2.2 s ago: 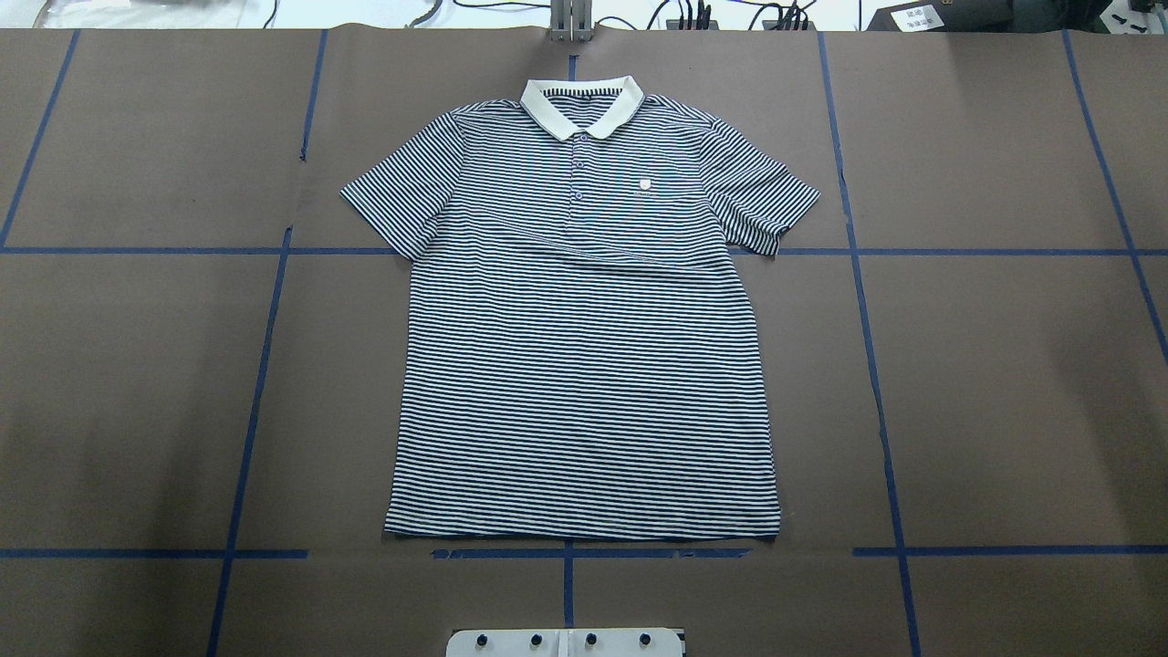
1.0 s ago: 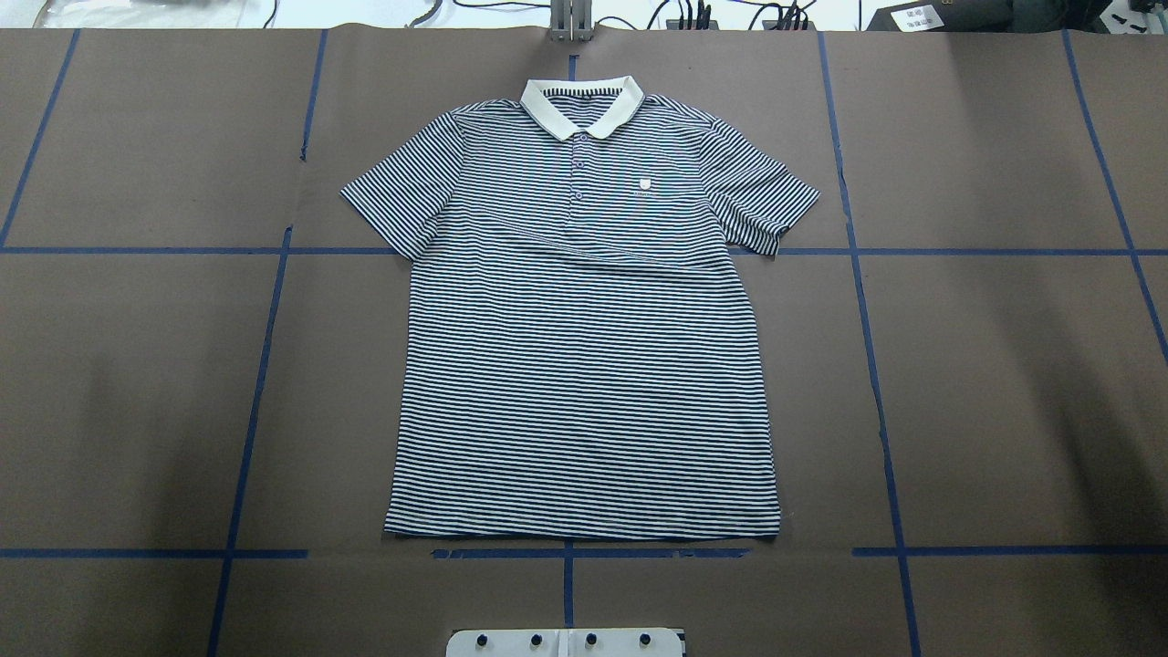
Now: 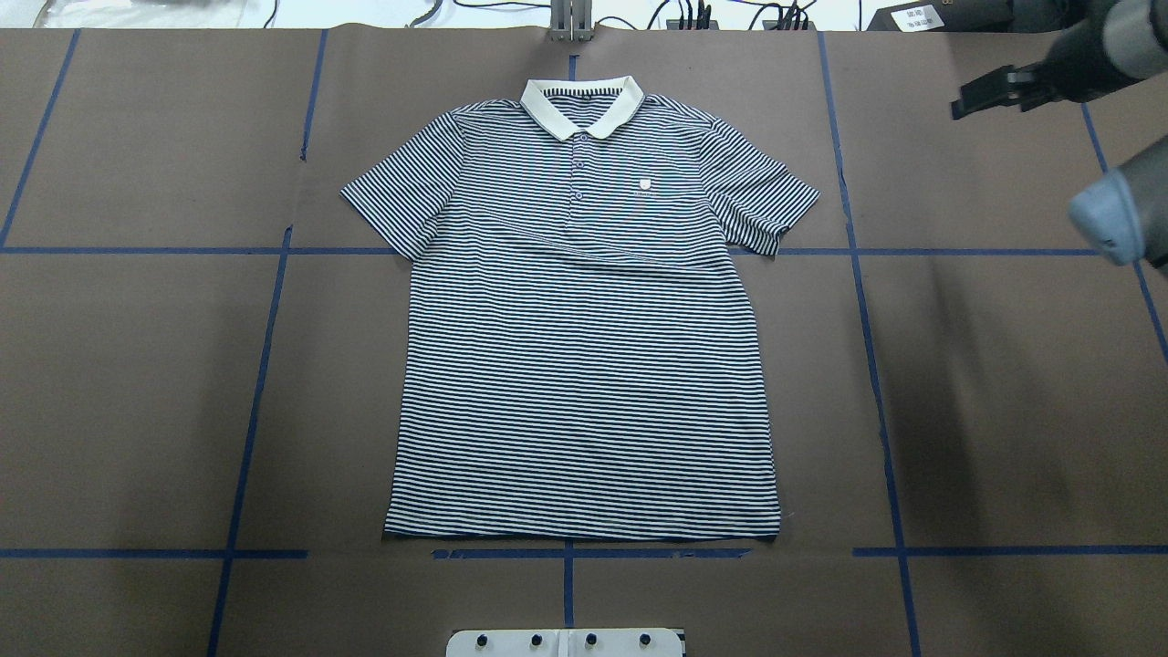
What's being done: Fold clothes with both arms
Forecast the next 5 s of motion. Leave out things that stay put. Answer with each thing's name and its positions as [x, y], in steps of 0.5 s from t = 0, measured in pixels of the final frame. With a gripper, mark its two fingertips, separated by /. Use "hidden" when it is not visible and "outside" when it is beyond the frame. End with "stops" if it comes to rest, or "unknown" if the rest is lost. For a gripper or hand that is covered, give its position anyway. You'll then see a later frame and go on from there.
robot's right gripper: [955, 115]/[1018, 107] [811, 140]/[855, 144] [794, 186]/[818, 188] [803, 190]/[827, 190] [804, 190]/[825, 190] [802, 195]/[824, 195] [806, 194]/[818, 194] [804, 184]/[805, 184] [771, 159]/[772, 159] [665, 143]/[666, 143] [632, 153]/[632, 153]

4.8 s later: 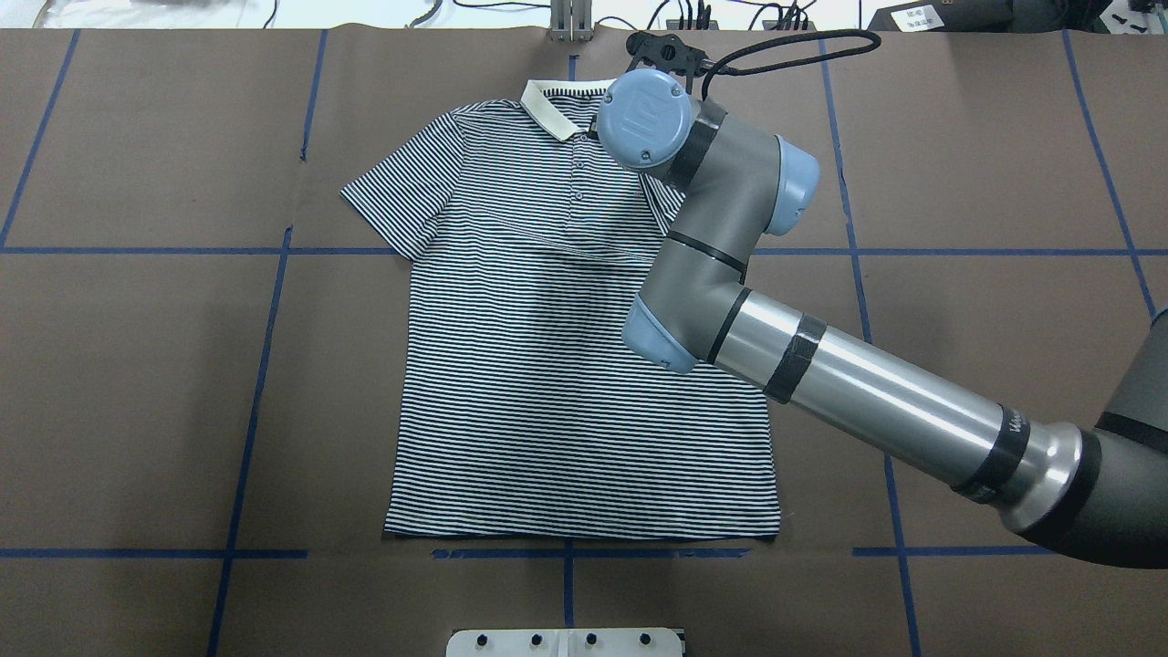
robot's left gripper: outside outside outside outside [67, 102]/[120, 123] [248, 141]/[286, 144] [312, 159]/[347, 159] [338, 175]/[367, 173] [339, 179]/[368, 177] stops
robot's right gripper: [639, 148]/[639, 148] [628, 155]/[628, 155] [618, 154]/[643, 159] [638, 131]/[704, 133] [785, 121]/[852, 113] [879, 133]/[945, 121] [888, 137]/[953, 124] stops

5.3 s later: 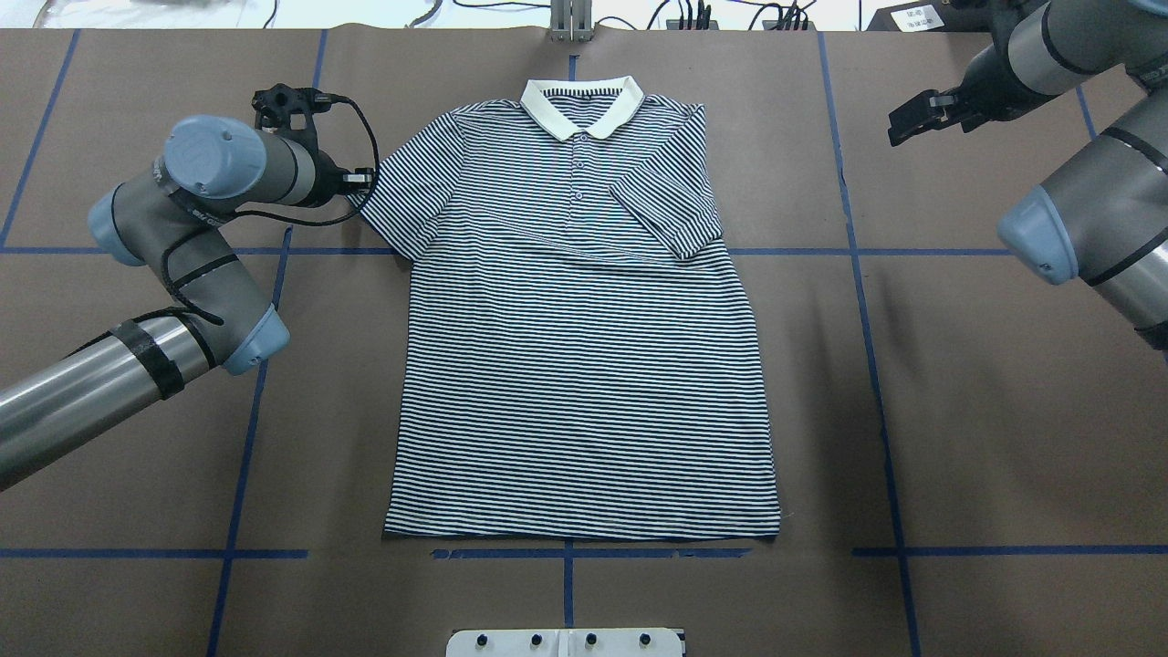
robot's left gripper: [347, 189]/[370, 188] [373, 180]/[374, 180] [419, 164]/[420, 164] [483, 172]/[485, 172] [490, 173]/[528, 170] [456, 190]/[521, 189] [412, 286]/[478, 286] [379, 450]/[446, 448] [370, 522]/[427, 517] [377, 527]/[423, 523] [385, 526]/[425, 523]
robot's right gripper: [891, 139]/[957, 127] [891, 139]/[957, 127] [890, 139]/[956, 127] [889, 138]/[955, 126] [881, 136]/[947, 125] [795, 184]/[863, 184] [722, 345]/[792, 355] [735, 459]/[805, 469] [742, 475]/[812, 484] stops

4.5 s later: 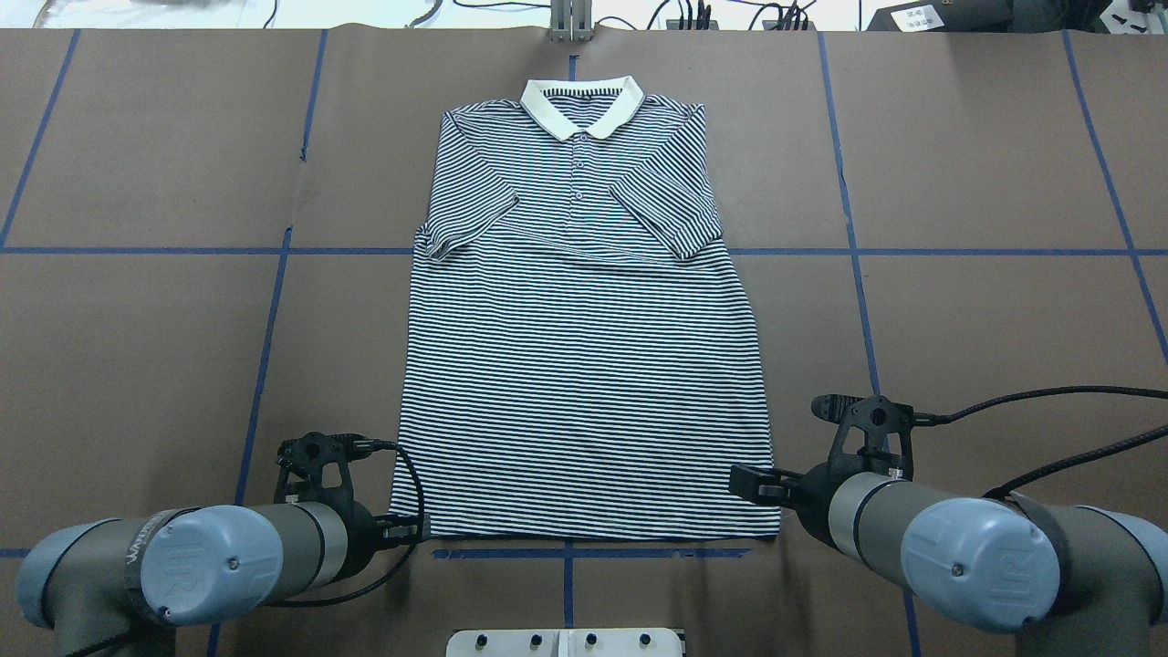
striped polo shirt: [580, 321] [580, 321] [580, 321] [580, 321] [580, 321] [580, 321] [580, 321] [580, 321] [585, 363] [586, 391] [579, 330]
robot's left gripper: [376, 527]/[423, 523] [385, 526]/[425, 523] [406, 520]/[407, 519] [417, 516]/[419, 516] [428, 518]/[429, 518] [434, 517]/[435, 517] [435, 517]/[436, 517] [436, 517]/[438, 517] [411, 542]/[413, 542] [356, 538]/[358, 538] [374, 345]/[376, 345]
robot's right gripper: [740, 473]/[810, 482] [740, 471]/[811, 480] [742, 471]/[810, 480] [753, 490]/[811, 499] [754, 523]/[796, 529] [748, 522]/[787, 528] [750, 515]/[776, 519] [759, 504]/[760, 504] [786, 505]/[788, 505] [841, 504]/[843, 504] [777, 342]/[779, 343]

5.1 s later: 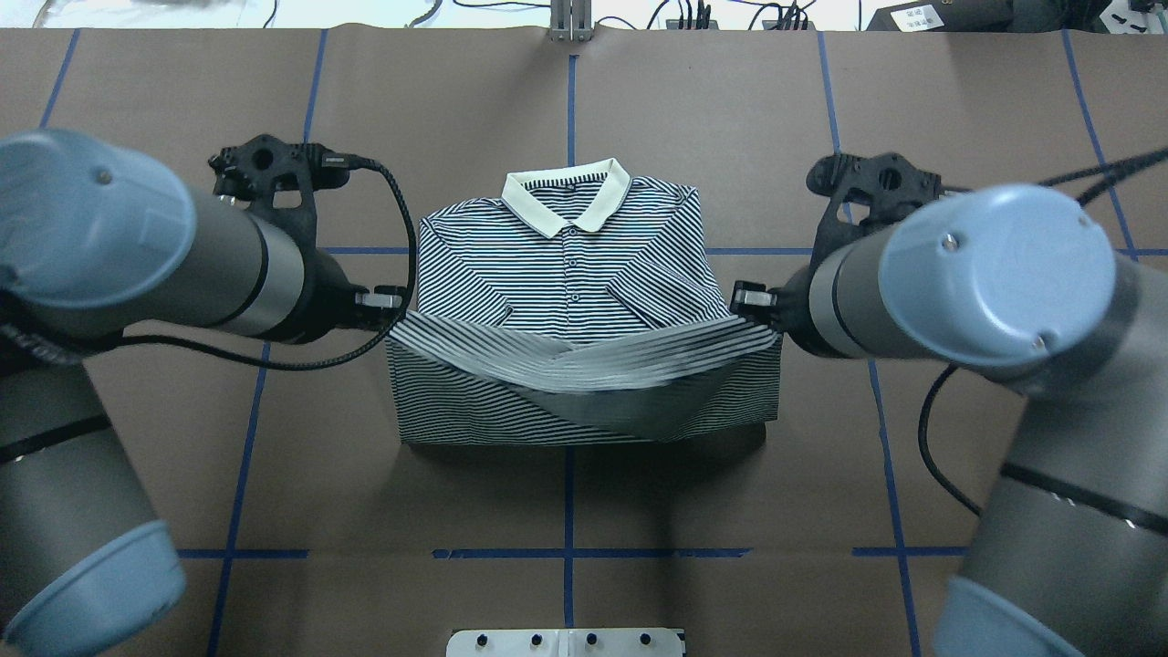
striped polo shirt: [579, 321] [572, 295] [570, 289] stops
robot's left gripper: [373, 325]/[375, 325] [367, 207]/[369, 207] [393, 184]/[394, 184] [404, 204]/[406, 204] [410, 215]/[411, 215] [411, 217]/[412, 217] [384, 215]/[426, 219] [343, 246]/[407, 256] [371, 342]/[419, 340] [410, 372]/[419, 371] [403, 375]/[421, 373]
robot's right gripper: [776, 322]/[778, 322] [755, 197]/[756, 198] [710, 178]/[711, 178] [713, 188]/[714, 188] [729, 174]/[730, 175] [734, 173]/[737, 173] [715, 167]/[758, 169] [752, 175]/[817, 172] [758, 179]/[824, 176] stops

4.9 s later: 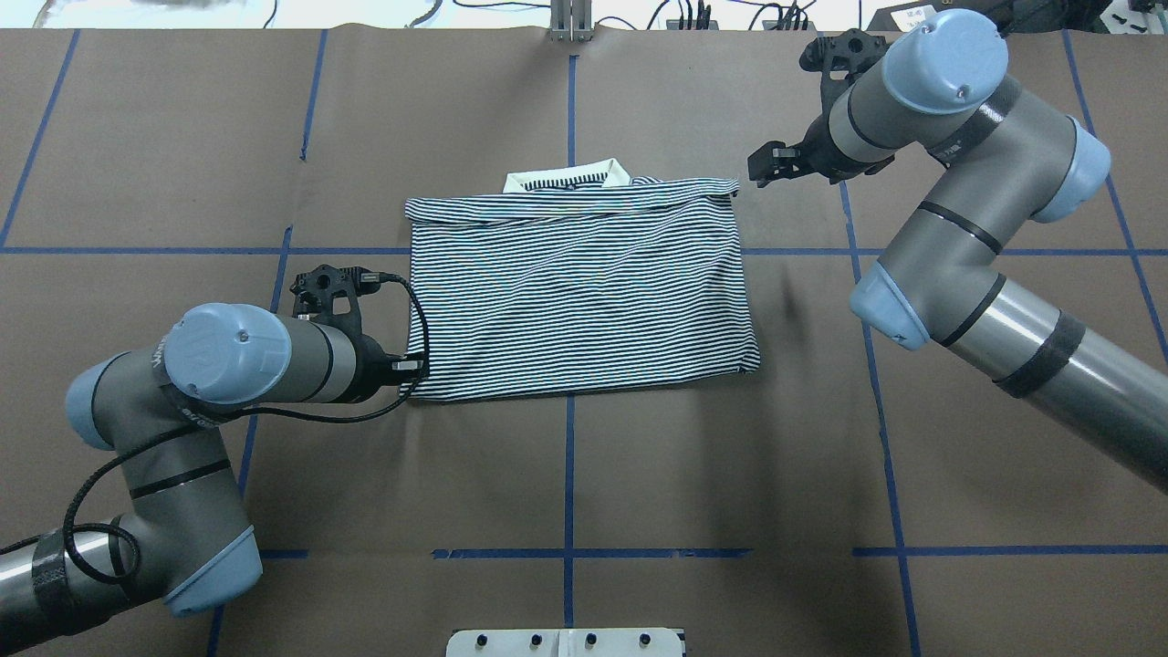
striped polo shirt: [577, 285] [577, 285] [577, 285] [577, 285] [554, 274] [510, 251] [465, 228] [457, 227] stops
robot's left gripper: [405, 374]/[421, 373] [401, 378]/[421, 376] [407, 393]/[426, 391] [416, 392]/[418, 392] [376, 328]/[377, 328] [308, 190]/[309, 191] [308, 126]/[309, 126] [277, 118]/[302, 126] [254, 114]/[312, 134] stops
robot's right gripper: [759, 181]/[825, 178] [761, 183]/[826, 180] [761, 183]/[826, 180] [761, 183]/[826, 180] [760, 184]/[826, 181] [759, 185]/[824, 182] [759, 183]/[825, 180] [702, 186]/[766, 194] [606, 173]/[646, 194] [571, 180]/[602, 199] [562, 185]/[593, 205]

